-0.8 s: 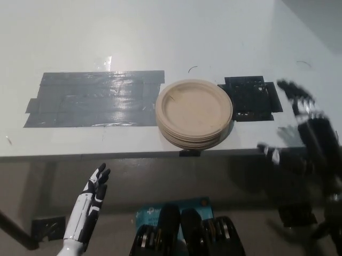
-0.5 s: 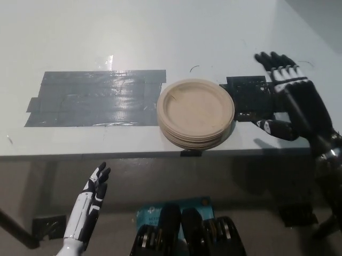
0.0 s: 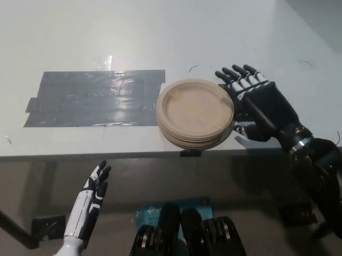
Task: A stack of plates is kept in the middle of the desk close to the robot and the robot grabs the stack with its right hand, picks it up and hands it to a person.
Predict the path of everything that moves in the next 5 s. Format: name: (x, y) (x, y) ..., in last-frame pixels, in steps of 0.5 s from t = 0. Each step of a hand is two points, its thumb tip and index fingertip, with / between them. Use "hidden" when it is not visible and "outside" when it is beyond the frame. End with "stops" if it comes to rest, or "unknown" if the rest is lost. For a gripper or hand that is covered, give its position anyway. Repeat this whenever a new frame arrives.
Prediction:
stack of beige paper plates: (194, 114) (194, 114) (194, 114) (194, 114) (190, 114) (174, 97) (189, 78) (192, 60) (192, 67) (191, 68) (189, 49)
left robot hand: (106, 181)/(105, 161) (106, 179)/(105, 159) (107, 177)/(106, 157) (107, 177)/(106, 156) (107, 175)/(106, 154) (106, 172)/(105, 152) (107, 171)/(106, 149) stops
right robot hand: (234, 128)/(216, 73) (232, 140)/(209, 88) (230, 143)/(205, 95) (225, 139)/(202, 97) (219, 138)/(197, 105) (200, 123)/(185, 96) (196, 101)/(199, 76) (196, 85)/(204, 58) (195, 91)/(201, 64) (193, 91)/(197, 65) (193, 80)/(190, 44)
human hand: outside outside outside outside outside outside outside outside (197, 21)/(173, 45) (194, 30)/(174, 41) (191, 26)/(174, 26)

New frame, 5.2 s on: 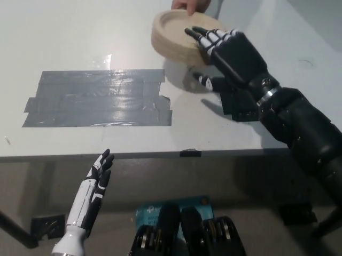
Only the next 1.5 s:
right robot hand: (193, 74)/(185, 30) (198, 77)/(192, 13) (216, 133)/(225, 58) (222, 188)/(246, 123)

